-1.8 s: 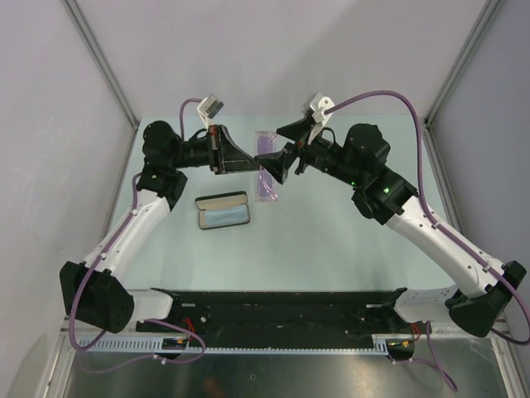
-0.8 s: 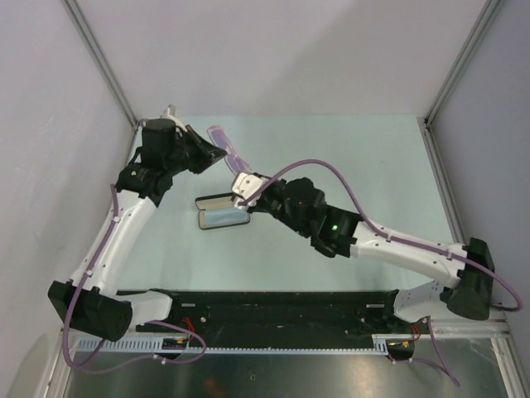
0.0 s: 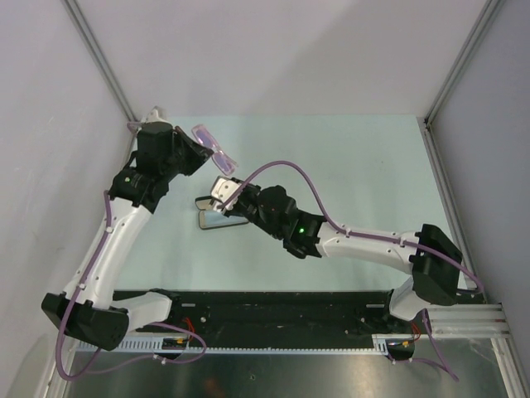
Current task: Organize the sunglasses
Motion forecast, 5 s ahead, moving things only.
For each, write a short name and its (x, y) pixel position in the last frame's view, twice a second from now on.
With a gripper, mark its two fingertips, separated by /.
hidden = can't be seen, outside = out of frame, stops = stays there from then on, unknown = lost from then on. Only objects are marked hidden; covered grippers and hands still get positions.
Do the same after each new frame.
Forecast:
purple sunglasses: (214, 149) (214, 149) (212, 148) (210, 148) (208, 149) (208, 151) (225, 142) (231, 159) (225, 197) (221, 219) (222, 224)
robot's left gripper: (211, 151)/(211, 151) (214, 152)/(214, 152) (210, 151)/(210, 151) (209, 153)/(209, 153) (207, 154)/(207, 154) (206, 156)/(210, 152) (193, 161)/(207, 148) (164, 162)/(180, 147) (167, 193)/(181, 178) (169, 209)/(182, 194) (174, 222)/(186, 207)
robot's right gripper: (219, 187)/(224, 178) (219, 179)/(225, 170) (219, 176)/(224, 168) (221, 169)/(223, 167) (222, 167)/(222, 167) (223, 167)/(223, 167) (231, 168)/(231, 168) (250, 168)/(250, 168) (245, 206)/(245, 206) (237, 219)/(237, 219) (238, 224)/(238, 224)

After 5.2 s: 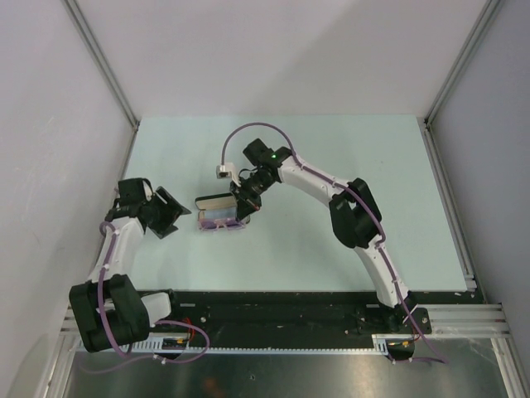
purple sunglasses: (222, 224) (223, 224) (224, 221) (224, 217) (224, 217) (223, 215) (222, 212) stops
robot's left gripper: (176, 227)/(189, 212) (176, 230)/(189, 215) (177, 232)/(189, 216) (177, 231)/(189, 216) (179, 236)/(191, 221) (179, 236)/(191, 221) (179, 236)/(191, 221) (179, 236)/(191, 221) (181, 224)/(188, 216) (197, 213)/(202, 209) (199, 217)/(204, 212)
robot's right gripper: (237, 220)/(237, 220) (238, 218)/(238, 218) (237, 216)/(237, 216) (238, 213)/(238, 213) (238, 215)/(238, 215) (238, 215)/(238, 215) (235, 215)/(236, 209) (234, 210)/(235, 198) (235, 207)/(239, 195) (240, 198)/(245, 194) (236, 202)/(241, 200)

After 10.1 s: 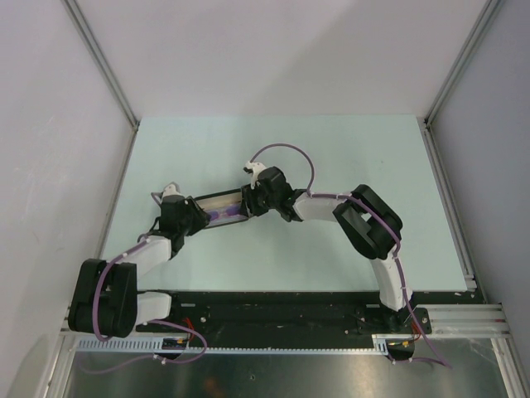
robot's left gripper: (200, 221)/(209, 215) (198, 220)/(207, 214) (192, 218)/(203, 211) (180, 199)/(195, 185) (189, 202)/(203, 188) (193, 209)/(207, 194) (195, 207)/(208, 195) (196, 209)/(209, 197) (197, 212)/(209, 200) (197, 215)/(209, 203) (198, 218)/(209, 206)
robot's right gripper: (239, 212)/(246, 209) (237, 206)/(249, 200) (239, 199)/(252, 192) (233, 177)/(249, 172) (229, 187)/(245, 184) (228, 193)/(243, 190) (229, 194)/(242, 191) (229, 196)/(239, 192) (229, 200)/(238, 195) (228, 203)/(238, 198) (229, 206)/(239, 201)

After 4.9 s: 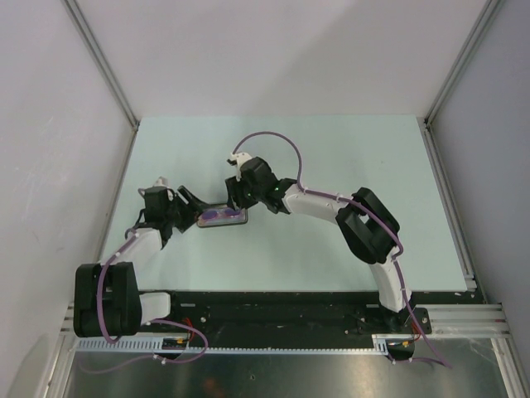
black glasses case: (222, 214) (221, 212) (221, 213) (221, 213) (221, 213) (221, 213) (221, 213) (223, 212) (248, 205) (287, 195) (309, 190)
robot's left gripper: (198, 218)/(209, 206) (197, 223)/(210, 211) (198, 229)/(210, 217) (192, 224)/(205, 211) (181, 229)/(198, 211) (179, 227)/(196, 209) (178, 229)/(196, 211) (178, 229)/(195, 211) (178, 229)/(195, 211) (180, 228)/(198, 211) (182, 225)/(200, 209)
robot's right gripper: (229, 206)/(239, 200) (228, 211)/(238, 205) (229, 218)/(239, 212) (235, 203)/(247, 197) (228, 215)/(241, 197) (226, 219)/(234, 198) (224, 223)/(232, 201) (226, 226)/(233, 205) (236, 215)/(249, 200) (295, 197)/(315, 194) (301, 198)/(322, 196)

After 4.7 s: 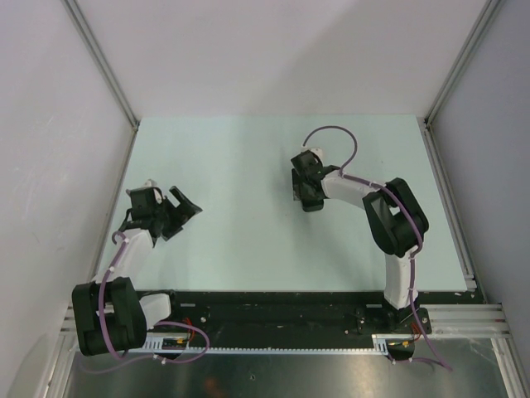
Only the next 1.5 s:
robot's left gripper: (181, 227)/(199, 210) (182, 221)/(200, 205) (176, 194)/(196, 182) (192, 148)/(215, 144)
robot's right gripper: (302, 196)/(321, 195) (298, 200)/(323, 198) (304, 168)/(333, 168) (345, 135)/(376, 146)

